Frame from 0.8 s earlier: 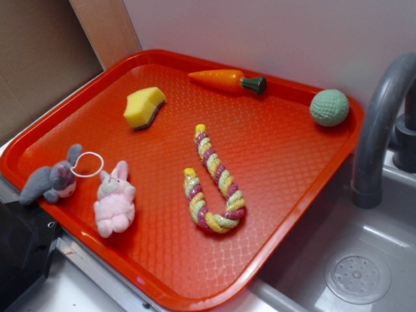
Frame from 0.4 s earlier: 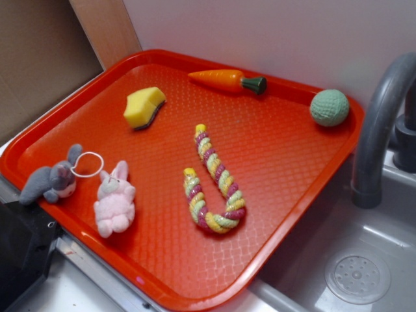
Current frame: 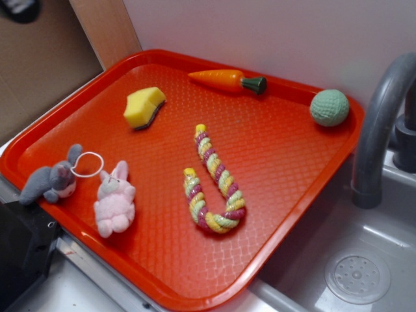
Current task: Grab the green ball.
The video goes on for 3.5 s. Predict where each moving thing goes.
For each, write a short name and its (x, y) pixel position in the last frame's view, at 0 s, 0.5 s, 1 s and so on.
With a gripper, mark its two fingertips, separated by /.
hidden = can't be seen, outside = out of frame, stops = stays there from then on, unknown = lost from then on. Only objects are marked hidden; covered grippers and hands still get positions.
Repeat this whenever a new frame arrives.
black robot gripper: outside outside (252, 68)/(293, 95) (293, 88)/(334, 112) (304, 111)/(341, 135) (302, 106)/(331, 122) (266, 85)/(288, 94) (230, 63)/(244, 67)

